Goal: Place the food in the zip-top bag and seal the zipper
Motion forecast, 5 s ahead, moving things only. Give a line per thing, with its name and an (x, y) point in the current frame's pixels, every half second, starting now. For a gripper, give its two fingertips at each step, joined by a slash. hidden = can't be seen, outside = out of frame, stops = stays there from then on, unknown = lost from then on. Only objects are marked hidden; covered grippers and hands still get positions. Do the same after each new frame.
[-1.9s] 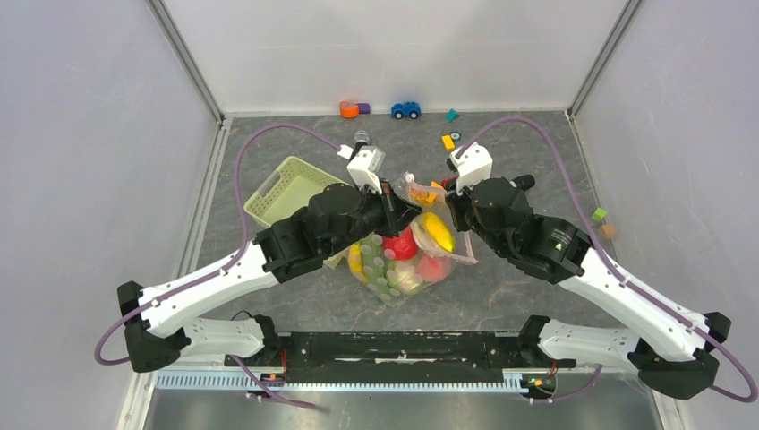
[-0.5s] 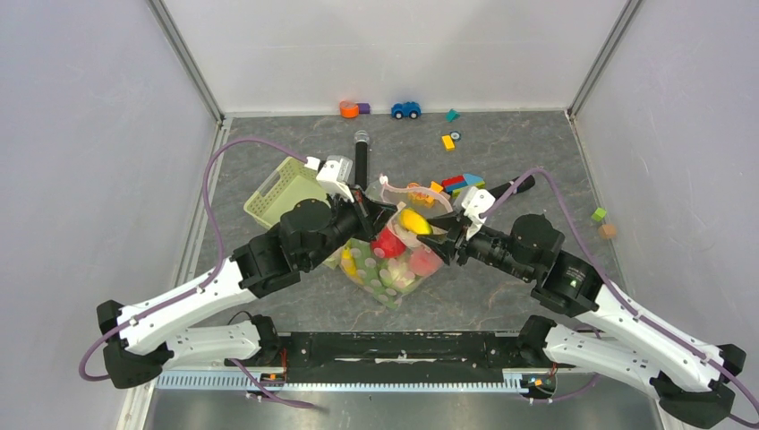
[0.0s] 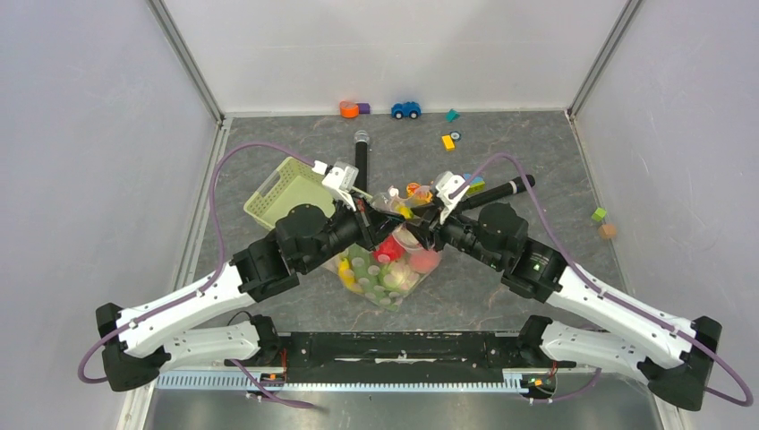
clear zip-top bag of toy food: (388, 253) (384, 255) (382, 258) (384, 257) (384, 248) (383, 246) (397, 243) (425, 231) (415, 239) stops
robot's left gripper: (404, 216)/(404, 216) (402, 220)/(402, 220) (405, 225)/(405, 225) (391, 225)/(391, 225) (375, 215)/(375, 215) (375, 216)/(375, 216) (360, 215)/(375, 222) (316, 221)/(343, 238) (345, 235)/(370, 263) (348, 227)/(374, 255) (371, 234)/(378, 244)
robot's right gripper: (402, 219)/(411, 209) (390, 222)/(397, 212) (376, 217)/(382, 208) (375, 226)/(382, 212) (395, 236)/(408, 205) (415, 208)/(440, 187) (414, 209)/(414, 209) (429, 196)/(429, 196) (427, 201)/(427, 201) (420, 209)/(420, 209) (421, 208)/(421, 208)

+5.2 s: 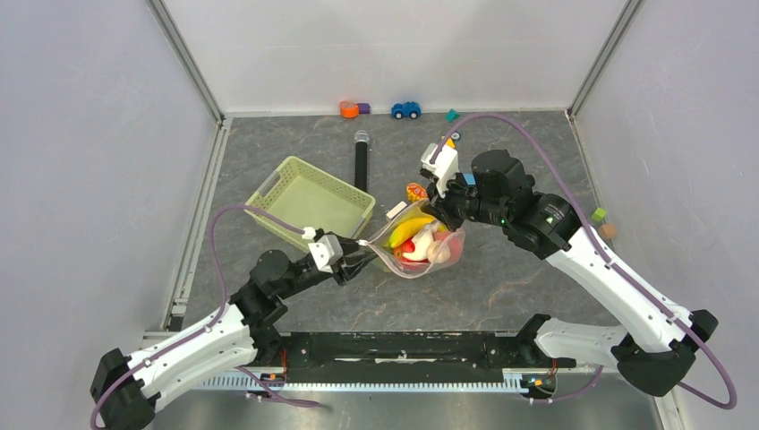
clear zip-top bag of toy food: (420, 241) (421, 245) (423, 247) (422, 247) (420, 246) (416, 247) (414, 248) (410, 251) (408, 255) (405, 258) (400, 259)
robot's left gripper: (375, 242)/(379, 251) (381, 249)/(383, 256) (387, 254)/(388, 258) (390, 250)/(390, 250) (389, 243)/(389, 243) (388, 241)/(388, 241) (386, 242)/(386, 242) (382, 255)/(382, 255) (385, 253)/(385, 253) (379, 262)/(379, 262) (371, 260)/(371, 260)
robot's right gripper: (422, 207)/(422, 207) (422, 208)/(422, 208) (422, 209)/(422, 209) (416, 214)/(425, 199) (399, 232)/(403, 191) (367, 255)/(365, 219) (368, 243)/(368, 238) (376, 243)/(376, 243) (382, 245)/(382, 245) (376, 251)/(376, 251) (376, 251)/(376, 251)

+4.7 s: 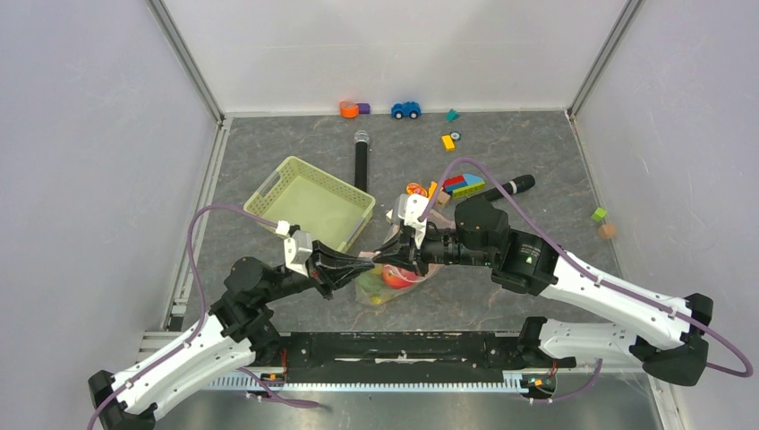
clear zip-top bag of toy food: (402, 259) (399, 259) (396, 257) (395, 254) (392, 254) (390, 253) (389, 252) (386, 251) (383, 250) stops
robot's left gripper: (373, 261)/(373, 261) (370, 257)/(370, 257) (362, 248)/(362, 248) (358, 241)/(358, 241) (354, 237)/(354, 237) (351, 232)/(351, 232) (350, 229)/(350, 229) (347, 226)/(347, 226) (342, 222)/(342, 222) (337, 221)/(337, 221) (333, 220)/(333, 220)
robot's right gripper: (375, 252)/(375, 252) (377, 250)/(377, 250) (380, 246)/(380, 246) (383, 243)/(383, 243) (386, 241)/(386, 241) (388, 240)/(388, 240) (392, 239)/(392, 239) (396, 239)/(396, 239) (399, 239)/(399, 239) stops

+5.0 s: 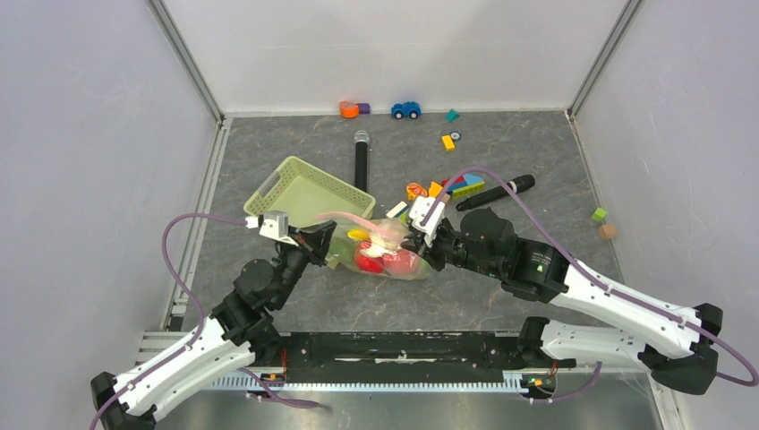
clear zip-top bag of toy food: (378, 247) (377, 246) (377, 245) (376, 244) (377, 243) (380, 243) (390, 246) (385, 246) (424, 249) (472, 240) (492, 258)
robot's left gripper: (333, 220)/(333, 220) (331, 220)/(331, 220) (328, 219)/(328, 219) (325, 218)/(325, 218) (326, 217)/(326, 217) (334, 220)/(334, 220) (350, 227)/(350, 227) (366, 224)/(366, 224) (420, 202)/(420, 202) (482, 201)/(482, 201) (500, 191)/(501, 191)
robot's right gripper: (404, 239)/(404, 239) (406, 238)/(406, 238) (407, 237)/(407, 237) (410, 236)/(410, 236) (418, 234)/(418, 234) (424, 233)/(430, 227) (419, 233)/(449, 202) (455, 198)/(497, 186) (513, 182)/(558, 185) (535, 184)/(581, 193) (531, 186)/(577, 195)

